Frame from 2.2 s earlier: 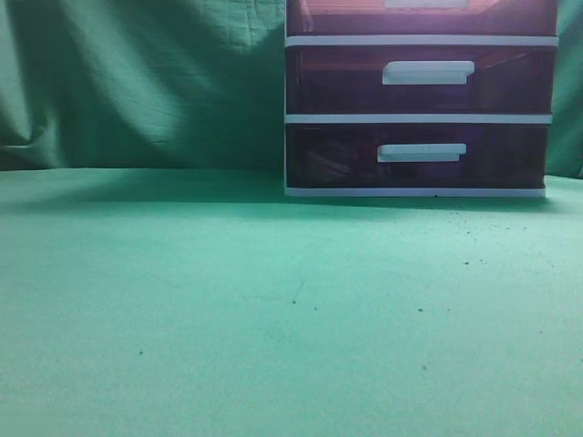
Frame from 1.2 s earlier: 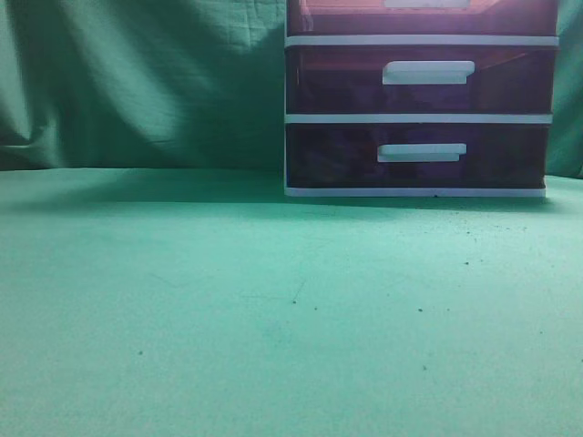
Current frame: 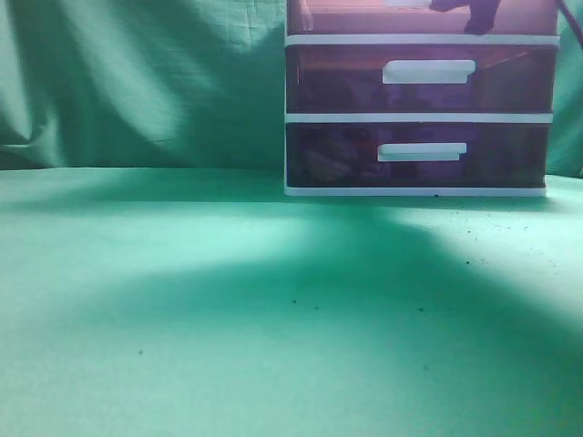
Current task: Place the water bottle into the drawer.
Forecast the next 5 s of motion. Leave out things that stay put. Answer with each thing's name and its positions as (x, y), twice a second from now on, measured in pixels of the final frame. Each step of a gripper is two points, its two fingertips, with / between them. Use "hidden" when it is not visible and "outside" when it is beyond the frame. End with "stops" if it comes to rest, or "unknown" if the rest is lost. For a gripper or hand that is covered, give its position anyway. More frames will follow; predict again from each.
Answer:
translucent purple drawer with white handle: (422, 13) (426, 10) (430, 8) (436, 3) (439, 4) (439, 5) (439, 5) (439, 5) (438, 6) stops
clear plastic water bottle: hidden hidden hidden hidden hidden hidden hidden hidden (317, 3) (330, 5) (383, 6)
right gripper: (433, 6)/(473, 30) (464, 5)/(491, 25) (495, 3)/(508, 19) outside (537, 2)/(544, 15) (538, 2)/(544, 15) (539, 2)/(545, 15) (540, 2)/(546, 15) (538, 2)/(544, 16) (529, 3)/(536, 17) (530, 2)/(537, 17)

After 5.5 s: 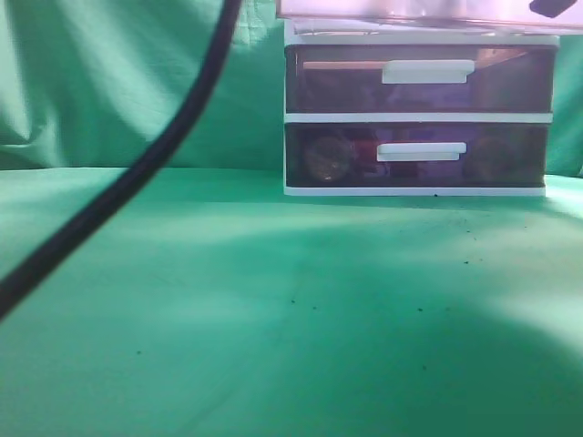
translucent purple drawer with white handle: (436, 6) (433, 7) (431, 7) (428, 9) (421, 12) stops
clear plastic water bottle: (424, 6) (463, 10) (453, 10) (442, 11) (436, 15) stops
right gripper: (533, 1)/(540, 14) (529, 2)/(536, 15) (517, 2)/(523, 16) (477, 1)/(492, 16) (420, 4)/(465, 35) (422, 8)/(460, 32) (431, 15)/(460, 24) outside outside outside outside

